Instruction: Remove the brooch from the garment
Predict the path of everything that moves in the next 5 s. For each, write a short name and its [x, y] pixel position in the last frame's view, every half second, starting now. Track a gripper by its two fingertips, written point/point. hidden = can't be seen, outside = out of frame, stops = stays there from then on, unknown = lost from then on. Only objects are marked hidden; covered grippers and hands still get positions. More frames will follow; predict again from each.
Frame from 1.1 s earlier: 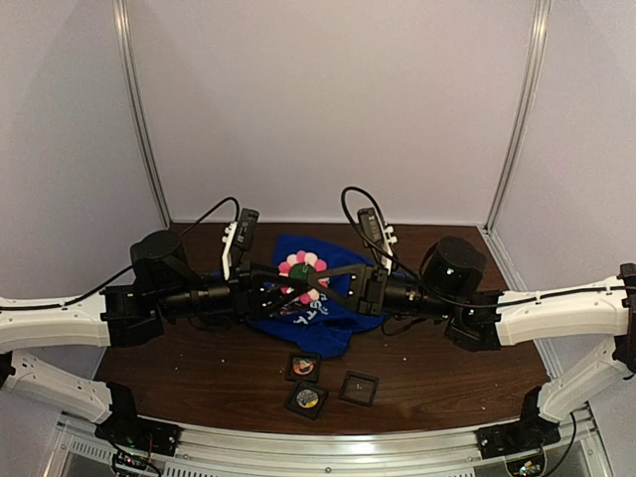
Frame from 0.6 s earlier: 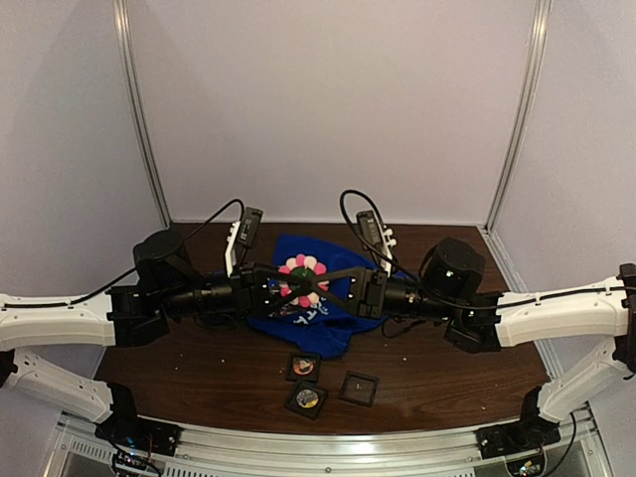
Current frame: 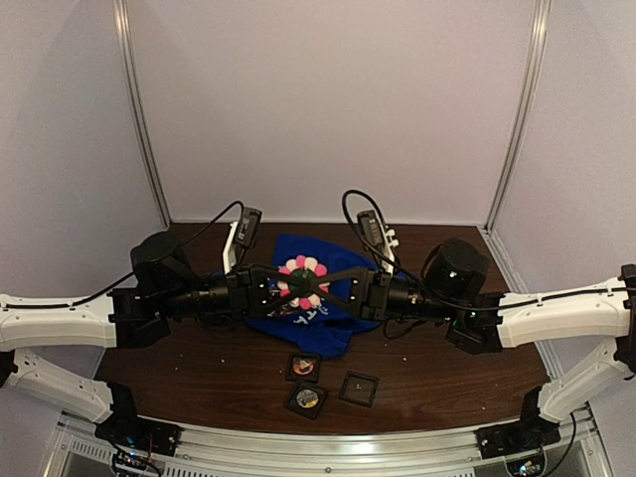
pink and white flower brooch: [303, 282] [304, 285] [305, 288] [305, 292] [305, 296] [305, 300] [305, 305] [306, 316] [306, 327] [304, 336] [299, 335]
left gripper: [310, 285]/[310, 288] [310, 287]/[310, 291] [311, 289]/[311, 293] [311, 292]/[311, 296] [312, 296]/[312, 301] [312, 300]/[312, 306] [312, 305]/[312, 311] [313, 316]/[313, 321] [315, 326]/[314, 331] [315, 334]/[313, 339] [318, 342]/[316, 347]
right gripper: [311, 281]/[311, 286] [312, 284]/[312, 289] [313, 287]/[313, 292] [314, 290]/[314, 295] [315, 294]/[315, 299] [315, 298]/[315, 304] [315, 302]/[315, 308] [316, 313]/[316, 319] [316, 323]/[316, 329] [314, 330]/[315, 337] [307, 329]/[308, 337]

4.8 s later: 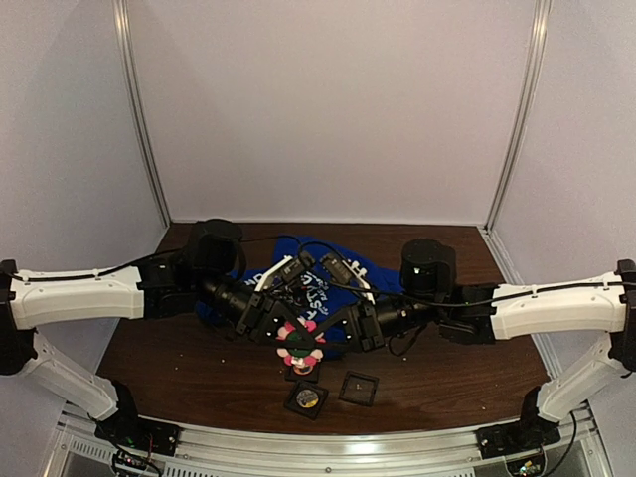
pink and white flower brooch: [300, 343] [297, 324] [299, 301] [335, 328] [364, 365] [370, 366] [374, 368] [368, 377] [363, 385] stops
left gripper: [314, 341]/[312, 346] [323, 343]/[320, 349] [301, 320]/[299, 325] [241, 257]/[239, 260] [204, 232]/[202, 236] [195, 232]/[192, 236] [193, 232]/[190, 236] [194, 235]/[191, 239] [195, 236]/[192, 240] [195, 236]/[191, 239] [185, 239]/[178, 238]
right gripper: [310, 336]/[312, 344] [302, 320]/[303, 328] [305, 299]/[305, 304] [339, 325]/[340, 330] [363, 363]/[365, 367] [367, 366]/[370, 371] [369, 370]/[373, 375] [363, 379]/[367, 384] [358, 386]/[364, 390] [337, 376]/[356, 391] [357, 327]/[372, 343]

